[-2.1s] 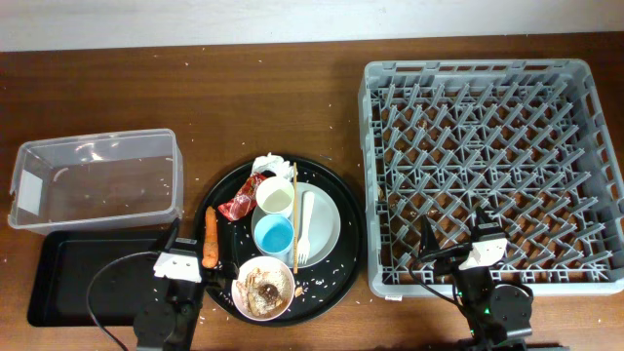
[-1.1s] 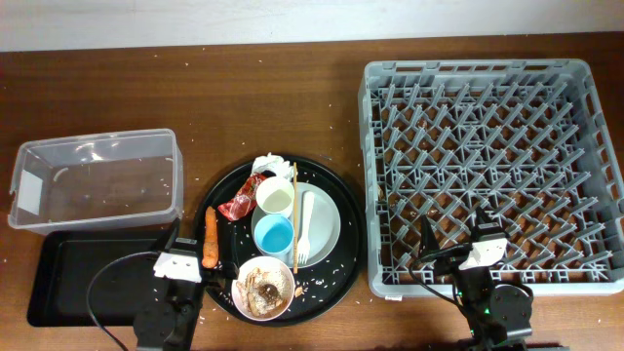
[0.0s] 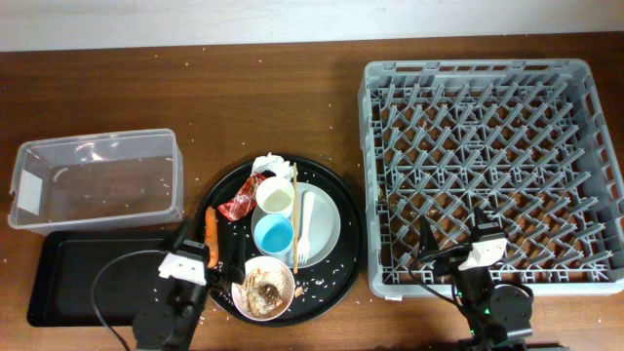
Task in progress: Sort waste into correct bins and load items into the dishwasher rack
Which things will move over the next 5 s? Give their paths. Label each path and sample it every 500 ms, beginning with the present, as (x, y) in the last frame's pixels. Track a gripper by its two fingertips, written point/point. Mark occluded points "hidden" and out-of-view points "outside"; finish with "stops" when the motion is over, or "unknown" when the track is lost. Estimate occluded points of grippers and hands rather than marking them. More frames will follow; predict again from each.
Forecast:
white cup: (275, 197) (275, 197) (275, 197) (281, 198) (281, 162) (305, 174) (301, 188) (464, 192) (512, 219) (516, 235) (516, 235)
blue cup: (274, 235) (274, 235) (274, 235) (274, 235) (274, 235) (274, 235) (274, 235) (274, 235) (274, 235) (274, 234) (277, 212)
wooden chopsticks: (295, 218) (295, 218) (295, 218) (301, 218) (311, 218) stops
robot's left gripper: (192, 217)/(243, 231) (194, 204)/(246, 220) (228, 187)/(262, 189) (265, 192)/(265, 192) (257, 158)/(257, 158) (282, 161)/(282, 161) (286, 166)/(286, 169) (280, 142)/(290, 175) (273, 146)/(291, 171) (243, 222)/(271, 223) (247, 175)/(247, 175)
robot's right gripper: (423, 216)/(472, 208) (408, 234)/(447, 215) (383, 207)/(420, 201) (383, 216)/(420, 212) (378, 224)/(415, 215) (325, 227)/(349, 186) (316, 211)/(318, 186) (476, 186)/(489, 197) (506, 216)/(544, 249) (415, 210)/(460, 204) (408, 204)/(450, 199)

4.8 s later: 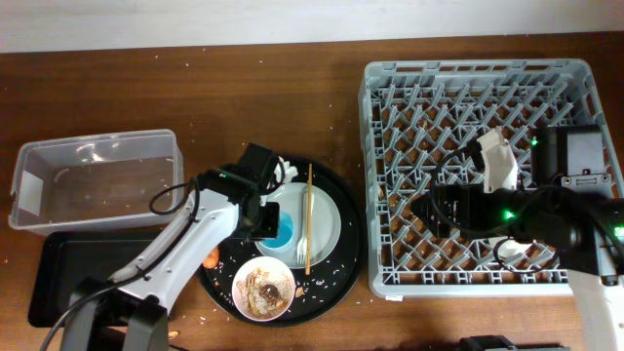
blue cup: (275, 231) (281, 184) (395, 172) (477, 190) (458, 234) stops
wooden chopsticks: (309, 218) (309, 218) (309, 218) (309, 218) (309, 218) (309, 220) (308, 221) (388, 155) (388, 170) (388, 179) (388, 179)
robot's left gripper: (259, 231)/(259, 231) (268, 165)/(268, 165) (276, 158)/(277, 179) (246, 176)/(276, 185) (235, 180)/(269, 187) (174, 202)/(228, 198) (151, 208)/(207, 200) stops
robot's right gripper: (413, 207)/(459, 203) (310, 198)/(336, 164) (302, 195)/(312, 173) (479, 187)/(503, 197) (453, 202)/(503, 218) (316, 213)/(336, 210) (307, 227)/(307, 227) (386, 161)/(387, 161) (299, 222)/(324, 219) (310, 229)/(313, 229) (369, 172)/(396, 169)

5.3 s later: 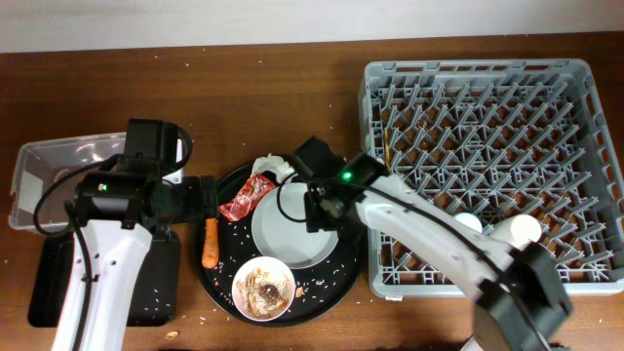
grey plate: (296, 225) (371, 179) (446, 133) hidden (452, 162) stops
red wrapper: (247, 198) (247, 198) (247, 198) (247, 198) (247, 198) (248, 198) (249, 199) (249, 198) (258, 196) (235, 197) (194, 193)
robot's left gripper: (151, 208)/(207, 200) (151, 208)/(207, 200) (151, 208)/(207, 200) (151, 208)/(207, 200) (150, 209)/(207, 200) (220, 196)/(271, 199) (242, 196)/(242, 196) (230, 234)/(255, 237) (232, 211)/(258, 212) (132, 194)/(137, 191) (258, 164)/(284, 170)
robot's right gripper: (314, 219)/(339, 216) (338, 234)/(338, 234) (399, 174)/(399, 174) (497, 139)/(505, 140) (293, 190)/(319, 183) (476, 166)/(541, 183) (454, 137)/(517, 151) (511, 155)/(582, 174) stops

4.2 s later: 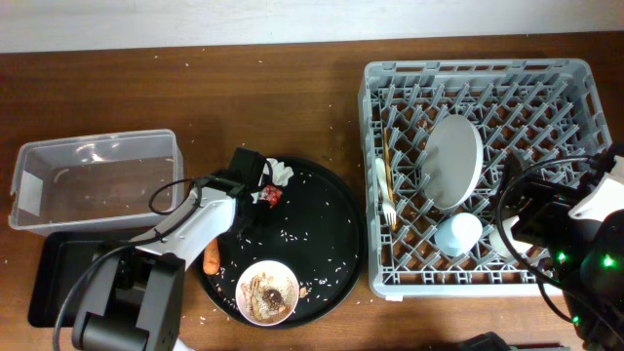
red wrapper: (259, 199) (219, 195) (178, 192) (145, 189) stops
crumpled white napkin: (271, 175) hidden hidden hidden hidden (125, 184) stops
carrot: (211, 244) (211, 244) (211, 244) (210, 244) (205, 246) (207, 241) (165, 266) (154, 273) stops
pale pink bowl: (267, 292) (267, 292) (267, 292) (266, 293) (260, 294) (259, 295) (260, 295) (260, 295) (260, 295) (133, 267) (123, 244)
rice and food scraps: (267, 296) (267, 296) (267, 296) (266, 297) (260, 298) (259, 299) (260, 299) (260, 299) hidden (127, 291) (130, 288)
robot's left gripper: (247, 221)/(250, 221) (121, 182)/(157, 165) (270, 181)/(270, 181) (148, 189)/(179, 182) (202, 261)/(227, 254) (209, 254)/(217, 252) (145, 245)/(177, 226) (267, 278)/(287, 285) (292, 310)/(292, 310) (153, 247)/(153, 247) (134, 236)/(134, 236)

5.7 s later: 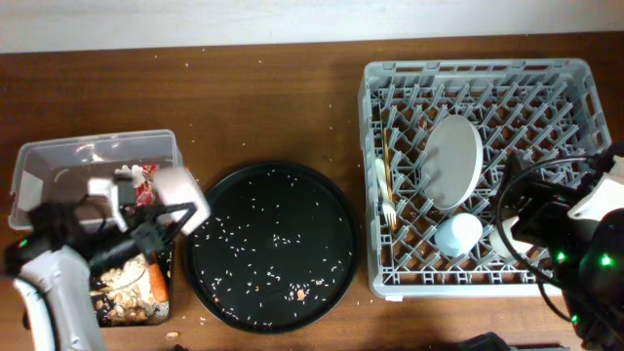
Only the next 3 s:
pale pink bowl: (181, 199) (393, 145) (411, 169) stops
robot's left gripper: (194, 204)/(194, 204) (440, 183)/(440, 183) (374, 149)/(387, 156) (77, 204)/(148, 192) (74, 205)/(147, 193) (78, 210)/(149, 199) (158, 217)/(217, 223)
robot's right gripper: (511, 155)/(582, 174) (511, 155)/(582, 174) (511, 155)/(582, 174) (511, 156)/(583, 175) (480, 211)/(536, 225) (440, 209)/(486, 212) (439, 209)/(485, 212)

